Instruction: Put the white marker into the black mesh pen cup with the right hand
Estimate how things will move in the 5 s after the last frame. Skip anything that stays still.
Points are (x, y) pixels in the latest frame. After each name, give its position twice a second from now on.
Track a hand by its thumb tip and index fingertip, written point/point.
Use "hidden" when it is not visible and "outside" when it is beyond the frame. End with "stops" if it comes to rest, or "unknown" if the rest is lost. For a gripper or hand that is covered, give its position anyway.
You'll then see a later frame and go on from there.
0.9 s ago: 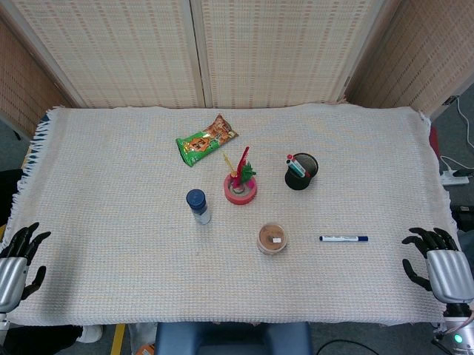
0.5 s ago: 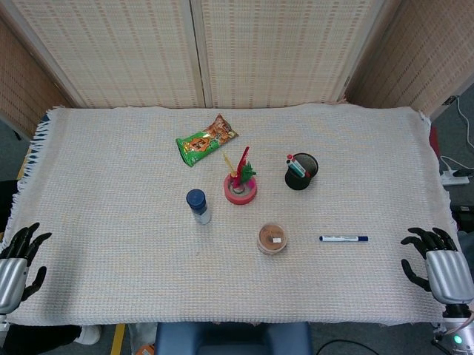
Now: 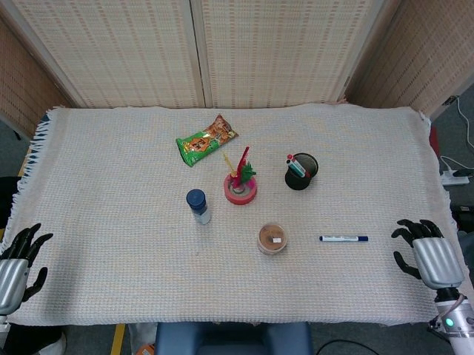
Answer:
white marker with blue cap: (344, 239) (344, 239) (344, 239) (344, 239) (344, 239) (344, 239) (341, 234) (330, 206) (320, 163) (315, 159) (310, 159)
left hand: (46, 268)/(53, 234) (44, 268)/(50, 234) (42, 268)/(49, 234) (41, 267)/(48, 234) (40, 267)/(48, 233) (40, 266)/(47, 234) (40, 266)/(47, 234) (41, 267)/(48, 234) (38, 267)/(44, 234) (35, 265)/(41, 233) (32, 264)/(38, 232)
right hand: (396, 252)/(392, 237) (355, 235)/(349, 222) (342, 241)/(335, 230) (340, 243)/(333, 231) (339, 242)/(332, 233) (338, 242)/(335, 236) (337, 237)/(334, 230) (326, 208)/(325, 200) (320, 166)/(323, 154) (314, 162)/(317, 153) (311, 166)/(313, 154)

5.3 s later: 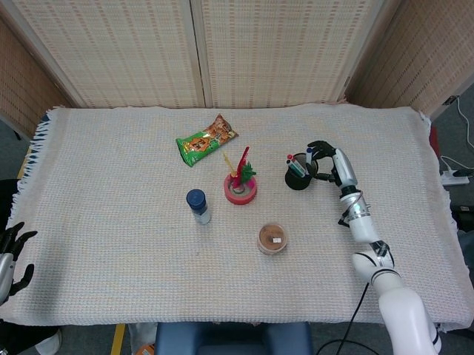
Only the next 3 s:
white marker with blue cap: (308, 162) (307, 165) (300, 171) (295, 172) stops
left hand: (31, 264)/(37, 232) (32, 265)/(38, 232) (33, 265)/(39, 232) (38, 265)/(44, 232) (40, 266)/(46, 233) stops
right hand: (312, 175)/(312, 158) (313, 177)/(311, 158) (315, 176)/(308, 153) (328, 166)/(327, 153) (383, 227)/(385, 222) (394, 251)/(395, 248) (392, 257)/(394, 256)

